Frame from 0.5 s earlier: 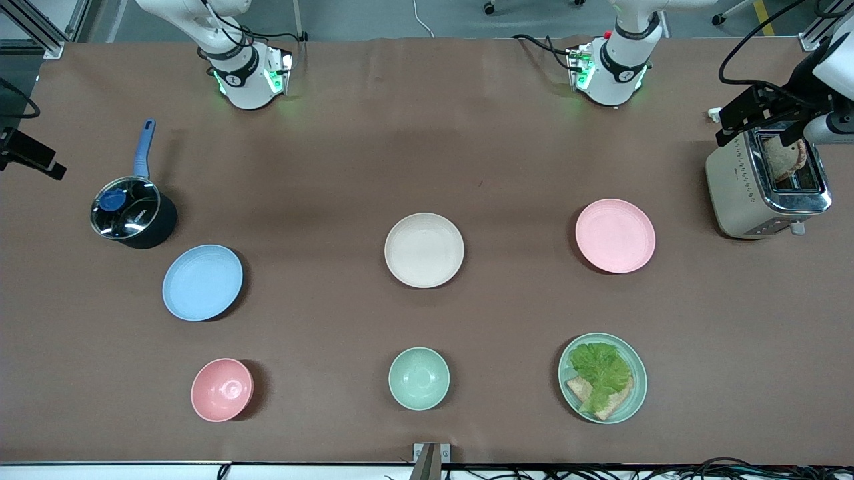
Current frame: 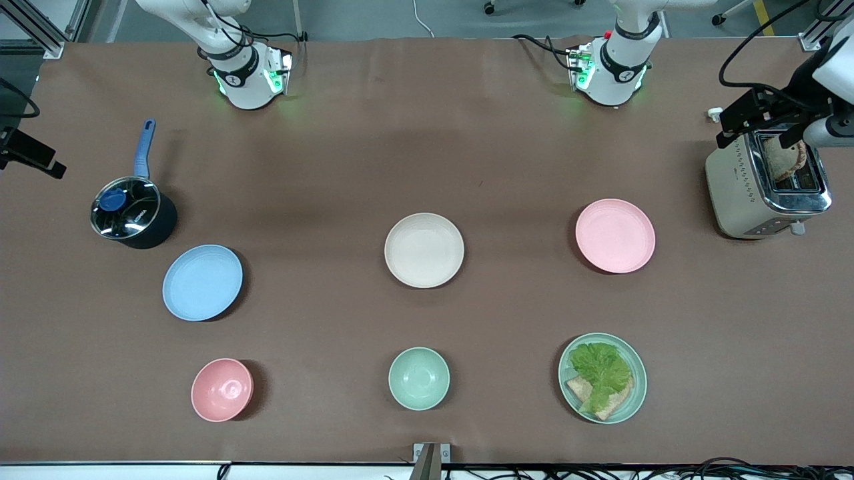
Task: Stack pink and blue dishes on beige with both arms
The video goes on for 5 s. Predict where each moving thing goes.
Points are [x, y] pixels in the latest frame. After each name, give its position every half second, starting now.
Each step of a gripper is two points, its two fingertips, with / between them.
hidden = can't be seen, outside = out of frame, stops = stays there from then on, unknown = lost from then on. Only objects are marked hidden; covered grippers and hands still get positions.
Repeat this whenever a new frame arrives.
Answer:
pink plate: [615, 236] [615, 236] [615, 236] [615, 236] [615, 236] [612, 242] [535, 244] [456, 245] [426, 238] [426, 250] [426, 251]
blue plate: [203, 283] [203, 283] [203, 283] [203, 283] [203, 283] [201, 287] [196, 293] [240, 284] [319, 245] [345, 244] [385, 247]
robot's left gripper: [720, 145]/[778, 144] [715, 200]/[764, 199] [661, 229]/[697, 232] [642, 231]/[669, 231] [637, 235]/[654, 233] [649, 240]/[651, 240] [580, 240]/[582, 240] [491, 241]/[493, 241] [461, 230]/[463, 229] [455, 249]/[464, 247] [492, 245]/[529, 239]
robot's right gripper: [9, 165]/[61, 174] [20, 200]/[69, 206] [86, 271]/[115, 275] [140, 285]/[164, 286] [168, 279]/[181, 279] [174, 277]/[175, 277] [143, 282]/[144, 283] [196, 277]/[198, 277] [275, 240]/[277, 240] [306, 240]/[308, 240] [345, 239]/[347, 239]

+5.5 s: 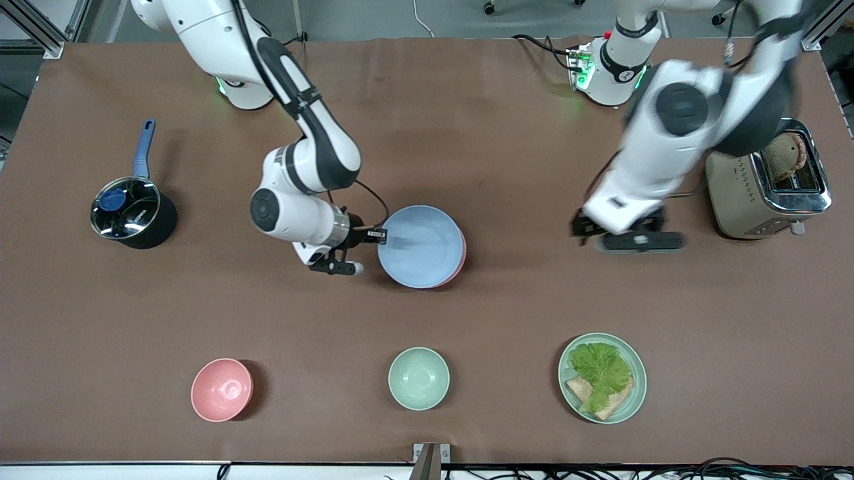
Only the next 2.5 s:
robot's left gripper: [584, 242]/[630, 241] [705, 192]/[762, 193] [759, 147]/[824, 147] [786, 131]/outside [780, 133]/[846, 132] [769, 135]/[832, 135]
robot's right gripper: [383, 240]/[385, 240] [381, 238]/[394, 240] [313, 247]/[346, 250] [179, 229]/[221, 238] [8, 194]/[58, 204] outside/[41, 176]

